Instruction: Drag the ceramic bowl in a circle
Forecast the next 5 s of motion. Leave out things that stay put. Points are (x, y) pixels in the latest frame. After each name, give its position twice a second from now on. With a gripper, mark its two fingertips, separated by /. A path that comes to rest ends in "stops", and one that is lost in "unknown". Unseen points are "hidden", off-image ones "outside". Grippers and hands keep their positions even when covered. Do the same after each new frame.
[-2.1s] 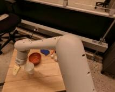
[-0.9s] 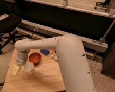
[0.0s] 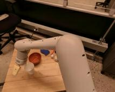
robot's right gripper: (14, 77)/(23, 67) (17, 71)/(27, 62) (25, 62)/(36, 55) (35, 60)/(45, 54) (35, 60)/(45, 54) (35, 60)/(45, 54) (36, 56)/(46, 51) (33, 57)/(44, 53) (33, 57)/(44, 53) (33, 57)/(44, 53) (31, 54)/(42, 50)

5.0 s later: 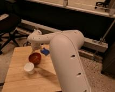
red ceramic bowl: (35, 59) (35, 59) (35, 59) (34, 58) (33, 56) (37, 55) (42, 58) (38, 61) (29, 62) (31, 60) (37, 56)
white paper cup: (29, 68) (29, 68) (29, 68) (29, 68) (29, 68) (29, 68) (29, 68) (27, 70) (23, 73) (22, 74) (22, 74)
robot's right gripper: (31, 54)/(42, 50) (33, 57)/(44, 52) (38, 57)/(46, 54) (39, 56)/(41, 56) (38, 53)/(38, 53) (42, 52)/(42, 51) (47, 56)/(48, 56) (42, 60)/(43, 59) (32, 60)/(33, 59) (30, 52)/(31, 52) (39, 50)/(40, 49)

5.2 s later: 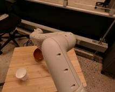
red ceramic bowl: (39, 55) (41, 63) (30, 69) (34, 65) (37, 61) (41, 58) (38, 67) (30, 65) (25, 61) (34, 58) (39, 62)
white paper cup: (22, 74) (22, 74) (19, 76) (19, 76) (18, 76) stops
robot's right gripper: (43, 51)/(44, 51) (46, 59)/(46, 59) (35, 63)/(35, 63) (28, 57)/(28, 57) (36, 52)/(37, 51) (45, 55)/(46, 54) (43, 63)/(43, 62) (29, 62)/(29, 62) (28, 54)/(28, 54) (39, 52)/(40, 51) (43, 58)/(44, 57)

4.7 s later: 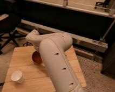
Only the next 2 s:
red ceramic bowl: (38, 57) (37, 65) (29, 67) (24, 62) (27, 56)
robot's right gripper: (42, 53)/(42, 53) (43, 61)/(43, 60) (31, 63)/(32, 62) (25, 56)/(25, 55) (35, 50)/(35, 49)

